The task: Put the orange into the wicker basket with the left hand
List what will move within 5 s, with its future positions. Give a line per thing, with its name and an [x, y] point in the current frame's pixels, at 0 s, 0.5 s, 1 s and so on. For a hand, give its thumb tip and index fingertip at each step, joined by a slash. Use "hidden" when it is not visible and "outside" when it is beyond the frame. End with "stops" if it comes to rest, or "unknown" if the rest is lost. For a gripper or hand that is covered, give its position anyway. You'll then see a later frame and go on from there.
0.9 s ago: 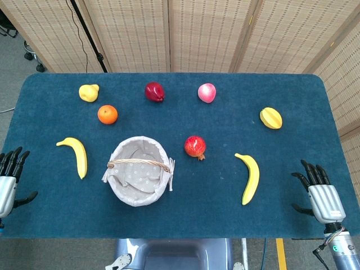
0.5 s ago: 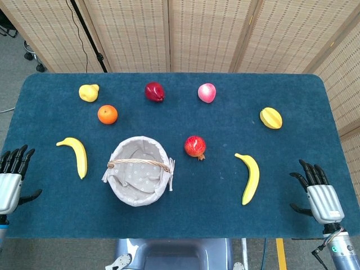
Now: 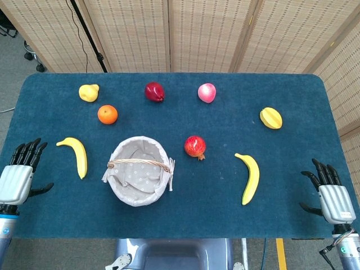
orange: [107, 115] [107, 115] [107, 115] [107, 115] [107, 115] [107, 115] [107, 115] [106, 118] [109, 120] [107, 122] [83, 135]
left hand: [53, 184]/[47, 143] [38, 157]/[29, 117] [53, 135]/[45, 96] [86, 132]/[84, 96] [104, 133]/[106, 98] [112, 133]/[115, 99] [114, 134]/[117, 100] [110, 131]/[113, 107] [112, 131]/[116, 111] [111, 132]/[114, 113] [87, 147]/[89, 125]
right hand: [299, 204]/[301, 173] [301, 203]/[303, 172] [302, 203]/[305, 172] [307, 202]/[310, 171] [306, 202]/[310, 172] [306, 203]/[310, 172] [310, 202]/[315, 172] [312, 201]/[317, 171] stops

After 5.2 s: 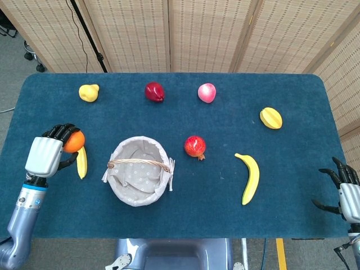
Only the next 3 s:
orange: [73, 141] [100, 159] [93, 165] [105, 181] [116, 185] [142, 165] [149, 167]
left hand: [77, 153]/[79, 129] [102, 170]/[109, 148] [96, 177]/[102, 155] [107, 193]/[115, 172] [115, 198]/[127, 177] [114, 204]/[131, 178] [85, 201]/[96, 172]

